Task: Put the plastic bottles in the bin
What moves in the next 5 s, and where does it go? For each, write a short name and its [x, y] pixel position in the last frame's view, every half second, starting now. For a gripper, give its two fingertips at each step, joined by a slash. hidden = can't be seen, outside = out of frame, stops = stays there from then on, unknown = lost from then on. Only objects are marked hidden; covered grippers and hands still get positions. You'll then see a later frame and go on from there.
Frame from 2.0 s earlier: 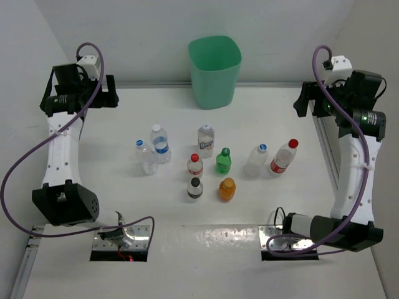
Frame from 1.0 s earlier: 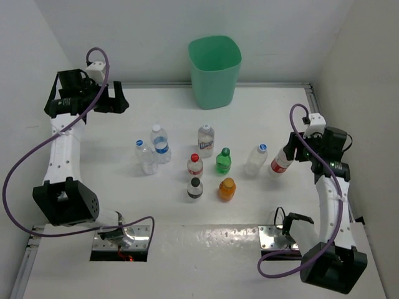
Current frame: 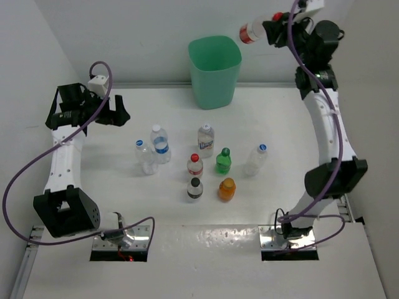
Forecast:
tall red-capped bottle: [258, 29] [220, 52] [216, 66] [217, 69] stops
clear blue-capped bottle: [147, 158] [147, 158] [147, 158] [147, 158] [147, 158] [146, 157] [136, 149] [109, 107] [158, 63] [215, 57] [205, 77]
robot's left gripper: [109, 111]/[129, 116] [99, 119]/[120, 125] [93, 131]/[110, 143] [116, 145]/[128, 162] [129, 137]/[139, 153] [140, 137]/[148, 150] [135, 141]/[139, 147] [96, 89]/[105, 94] [162, 5]/[170, 11] [210, 33]/[218, 40] [188, 22]/[209, 34]
robot's right gripper: [266, 21]/[274, 19] [223, 45]/[229, 43] [215, 42]/[233, 35] [228, 34]/[249, 25] [230, 49]/[250, 40] [230, 52]/[249, 43] [231, 57]/[250, 49] [266, 79]/[287, 73] [272, 113]/[294, 108] [265, 136]/[285, 129] [252, 150]/[270, 139]

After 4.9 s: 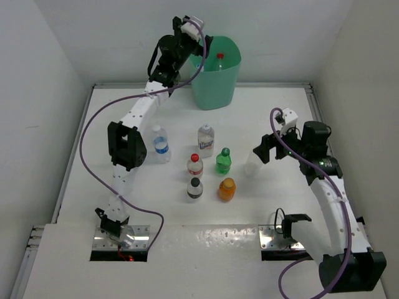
clear blue-capped bottle: [256, 161] [256, 161] [254, 143] [250, 66] [220, 45] [216, 68] [214, 75] [214, 75] [214, 75] hidden [214, 79]
white-capped bottle with blue label: [161, 145] [161, 145] [161, 145] [161, 145] [161, 145] [161, 145] [162, 132] [169, 87] [207, 30] [205, 72] [204, 72]
robot's left gripper: [191, 23]/[211, 36] [127, 14]/[157, 26] [97, 98]/[122, 102] [119, 115]/[138, 128] [130, 123]/[146, 137] [144, 124]/[159, 140] [154, 127]/[166, 138] [160, 68]/[171, 78] [196, 17]/[208, 27] [194, 28]/[214, 41] outside
robot's right gripper: [254, 149]/[272, 138] [250, 150]/[263, 141] [252, 143]/[259, 138] [254, 45]/[264, 40] [221, 36]/[229, 33] [209, 47]/[226, 40] [253, 66]/[273, 60] [251, 116]/[268, 109] [246, 128]/[262, 118] [233, 131]/[248, 118] [218, 134]/[229, 119]

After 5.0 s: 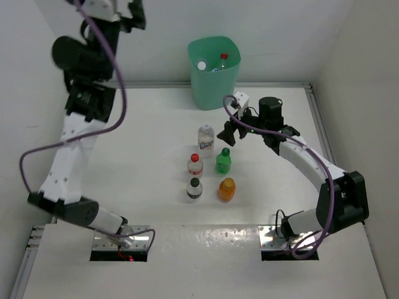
square bottle with white label: [206, 141] [206, 141] [206, 140] [208, 125] [235, 29] [227, 46] [225, 59] [224, 62] stops
small red-capped bottle: [195, 166] [195, 166] [195, 166] [195, 166] [195, 166] [195, 166] [195, 166] [195, 166] [195, 166] [198, 150] [207, 99]
robot's left gripper: outside [119, 46]/[147, 53] [115, 48]/[143, 53] [118, 53]/[145, 58] [123, 58]/[149, 63] [127, 67]/[152, 73] [144, 101]/[160, 116] [185, 145]/[190, 164] [195, 147]/[198, 164] [196, 153]/[198, 160] [202, 86]/[207, 94]
robot's right gripper: [218, 134]/[229, 119] [205, 136]/[213, 121] [201, 131]/[205, 124] [204, 117]/[207, 113] [244, 18]/[250, 13] [229, 32]/[240, 26] [245, 33]/[262, 25] [270, 99]/[287, 89] [268, 116]/[283, 108] stops

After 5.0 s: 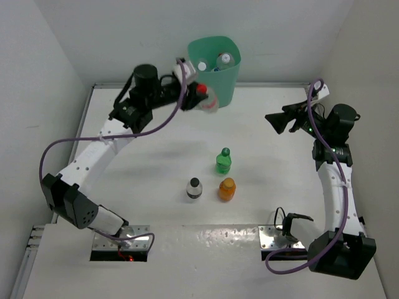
small red-capped bottle: [207, 98] [206, 28] [209, 52] [212, 60] stops
green bottle: [223, 161] [223, 161] [223, 161] [223, 161] [223, 161] [224, 157] [229, 92] [228, 36] [226, 46] [228, 52] [229, 54]
robot's left gripper: [202, 85]/[207, 94] [197, 16]/[206, 22] [193, 27]/[214, 38] [133, 16]/[163, 29] [147, 70]/[171, 81] [146, 68]/[170, 79] [147, 69]/[171, 80] [150, 72]/[173, 82] [128, 79]/[151, 84] [164, 122]/[172, 143] [191, 170]/[185, 192]
robot's right gripper: [267, 114]/[282, 107] [267, 115]/[281, 108] [263, 124]/[277, 116] [234, 151]/[242, 136] [221, 161]/[228, 146] [221, 149]/[223, 145] [228, 96]/[232, 92] [237, 15]/[243, 12] [224, 36]/[240, 29] [256, 32]/[276, 17] [254, 122]/[267, 112]

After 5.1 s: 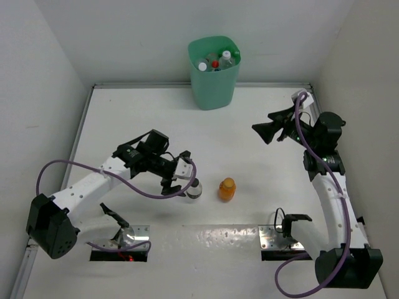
black-capped bottle: [195, 189] [195, 189] [196, 176] [205, 98] [204, 35] [205, 38] [204, 54] stops
orange bottle: [227, 189] [227, 189] [227, 189] [227, 189] [227, 189] [227, 189] [227, 189] [227, 189] [227, 189] [226, 185] [221, 126]
robot's left gripper: [192, 172]/[186, 195] [200, 174]/[194, 194] [199, 180]/[197, 188] [201, 79]/[203, 90] [196, 23]/[203, 30] [194, 24]/[208, 35] [176, 14]/[199, 28] [140, 28]/[169, 46] [154, 55]/[178, 72] [157, 66]/[179, 81] [156, 66]/[179, 82]
robot's right gripper: [254, 124]/[267, 114] [253, 128]/[266, 118] [252, 128]/[265, 119] [249, 129]/[261, 120] [245, 136]/[256, 126] [244, 159]/[252, 146] [239, 178]/[246, 160] [228, 186]/[231, 167] [226, 192]/[227, 177] [222, 180]/[223, 174] [213, 133]/[216, 125]

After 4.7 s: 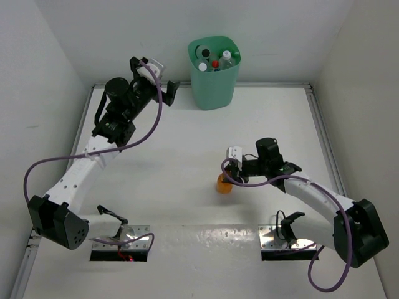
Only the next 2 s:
orange bottle: [225, 183] [218, 90] [215, 17] [214, 41] [215, 46]
robot's left gripper: [156, 65]/[178, 81] [157, 67]/[180, 83] [161, 72]/[183, 87] [159, 74]/[181, 87] [127, 82]/[151, 86]
robot's right gripper: [222, 179]/[222, 171] [213, 71]/[218, 62] [215, 18]/[223, 12] [214, 27]/[232, 13] [277, 31]/[303, 20]

